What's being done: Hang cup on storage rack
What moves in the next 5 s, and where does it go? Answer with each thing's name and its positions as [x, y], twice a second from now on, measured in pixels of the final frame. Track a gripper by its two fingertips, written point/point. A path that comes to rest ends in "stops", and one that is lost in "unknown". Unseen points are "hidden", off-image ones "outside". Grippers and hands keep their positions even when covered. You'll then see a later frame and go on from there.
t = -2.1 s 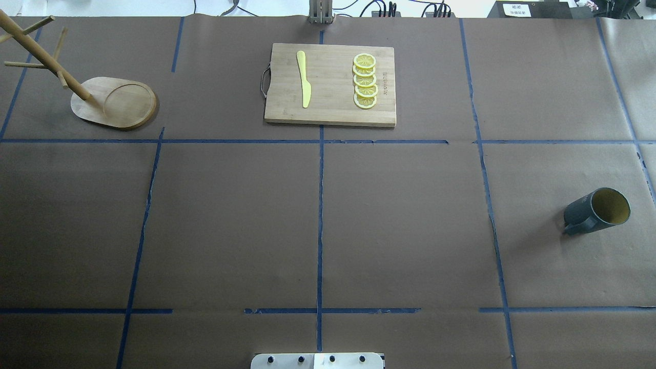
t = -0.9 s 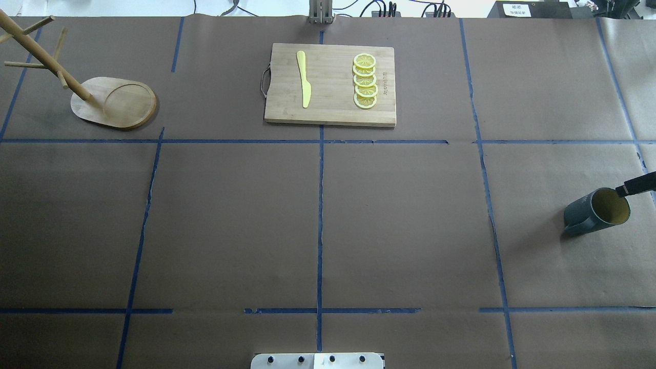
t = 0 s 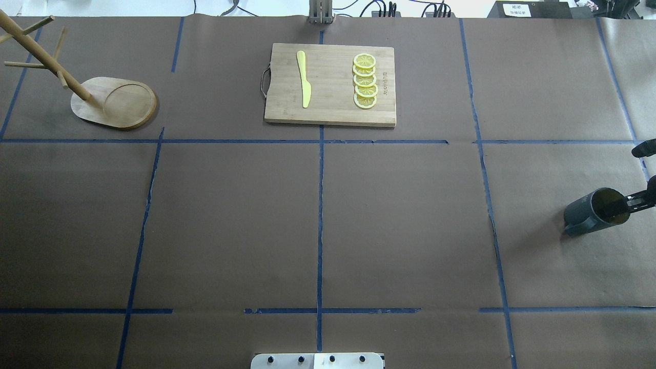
dark teal cup: [596, 211] [594, 215] [555, 201] [451, 175] [357, 179] [326, 197] [320, 205] stops
robot's right gripper: [599, 215]/[630, 206] [602, 214]/[608, 212] [566, 199]/[567, 199] [458, 170]/[460, 169] [370, 176]/[372, 176] [340, 200]/[342, 200] [333, 204]/[337, 203] [314, 204]/[339, 201] [331, 174]/[375, 169] [440, 128]/[480, 116] [592, 133]/[626, 117]

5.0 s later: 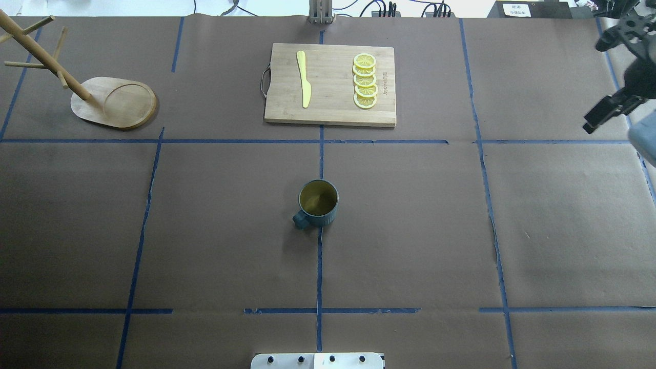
robot's left gripper: outside outside outside outside outside [91, 140]/[116, 166] [207, 176]/[232, 205] [278, 215]/[302, 245] [286, 214]/[310, 243] [291, 212]/[313, 237] [301, 216]/[313, 229]
robot's right gripper: [584, 132]/[618, 115] outside outside outside outside stops

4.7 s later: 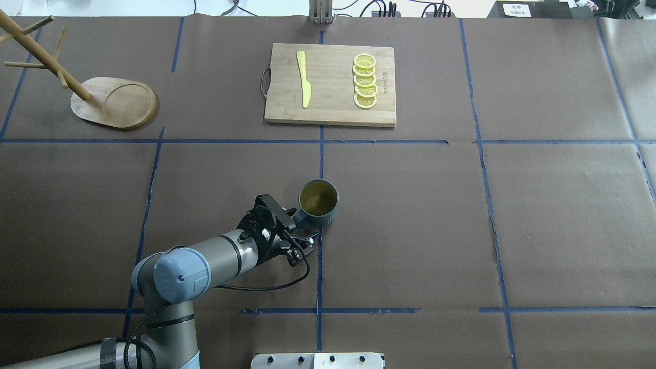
dark teal cup: [318, 204] [324, 196] [328, 184] [319, 152] [283, 90] [257, 48] hidden hidden [55, 5] [47, 17] [49, 23]
robot's left gripper: [293, 212]/[314, 236] [307, 217]/[313, 223] [314, 202]/[320, 209] [313, 180]/[319, 183] [291, 123]/[295, 118] [219, 26]/[214, 14] outside outside [55, 4]/outside [47, 23]/[37, 14] [50, 33]/[30, 14]

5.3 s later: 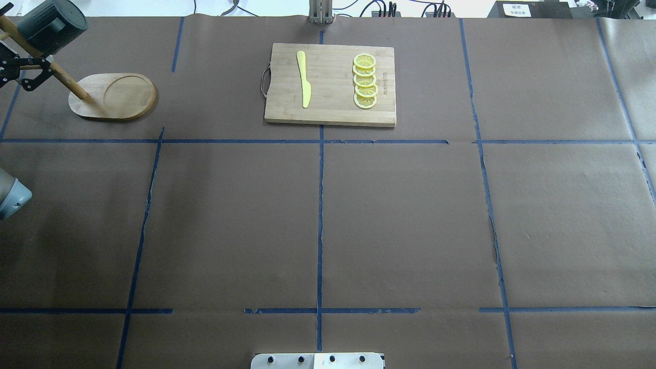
robot's left gripper: [56, 42]/[19, 8] [53, 46]/[6, 6] [33, 75]/outside [5, 128]/outside outside outside outside outside outside outside outside

